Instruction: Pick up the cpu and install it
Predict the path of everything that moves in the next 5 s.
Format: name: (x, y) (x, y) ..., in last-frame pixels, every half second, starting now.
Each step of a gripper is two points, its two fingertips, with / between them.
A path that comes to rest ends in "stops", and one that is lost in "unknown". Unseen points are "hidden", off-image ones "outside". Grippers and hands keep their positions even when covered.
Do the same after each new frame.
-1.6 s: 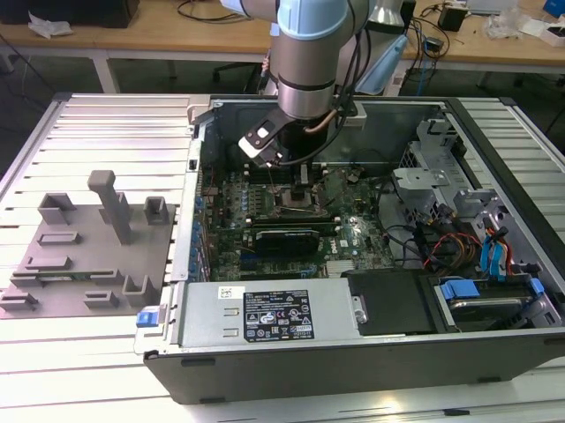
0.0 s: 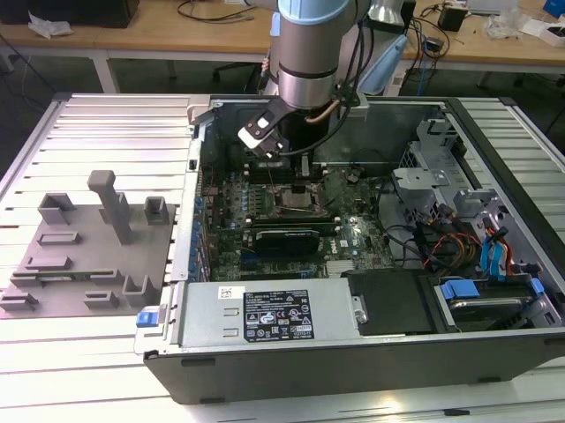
gripper: (297, 195)/(297, 195) (298, 185)/(298, 185) (300, 175)/(300, 175) (300, 174)/(300, 173) (300, 174)/(300, 173) (300, 173)/(300, 173) (300, 171)/(300, 171) (301, 168)/(301, 168) (304, 168)/(304, 168) (309, 168)/(309, 168) (314, 168)/(314, 168)

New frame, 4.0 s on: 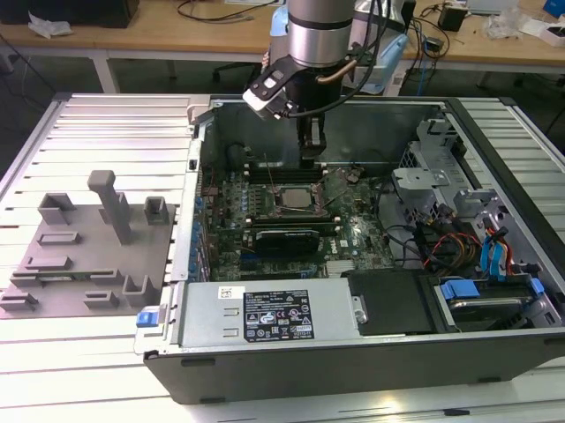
gripper: (304, 168)/(304, 168) (309, 168)/(309, 168) (314, 168)/(314, 168) (318, 168)/(318, 168) (324, 168)/(324, 168) (332, 168)/(332, 168) (338, 168)/(338, 168) (343, 168)/(343, 168) (350, 168)/(350, 168) (355, 171)/(355, 170) (358, 174)/(358, 174)

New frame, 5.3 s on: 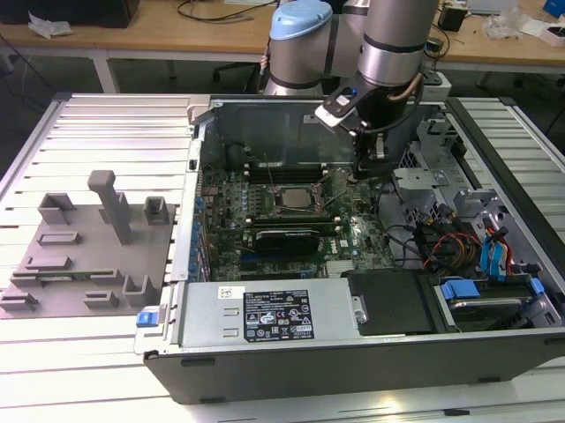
metal CPU socket load plate: (334, 188) (334, 188) (334, 188) (334, 188) (334, 188) (330, 187) (326, 186) (321, 186) (317, 185) (311, 189) (305, 194)
gripper: (359, 178)/(359, 178) (358, 183)/(358, 183) (356, 184)/(356, 183) (355, 184)/(355, 183) (351, 184)/(351, 183) (345, 184)/(345, 183) (344, 184)/(344, 183) (340, 184)/(340, 183) (332, 184)/(332, 184) (318, 184)/(318, 184) (313, 184)/(313, 184)

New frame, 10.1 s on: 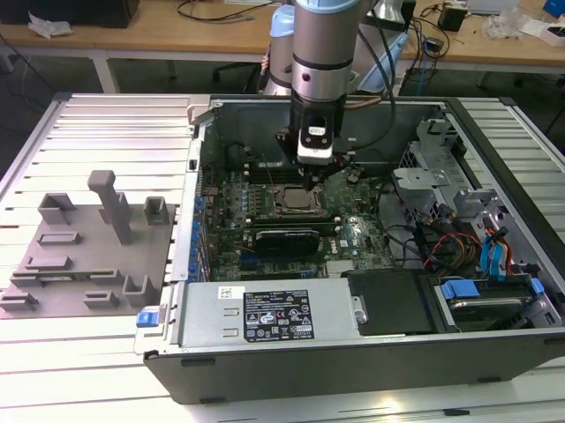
gripper: (309, 189)/(309, 189) (309, 189)/(309, 189) (310, 189)/(309, 189) (310, 189)/(309, 189) (310, 190)/(309, 190) (309, 191)/(309, 191) (308, 193)/(307, 193) (301, 195)/(300, 195) (290, 196)/(290, 196) (284, 199)/(284, 199) (280, 200)/(280, 200)

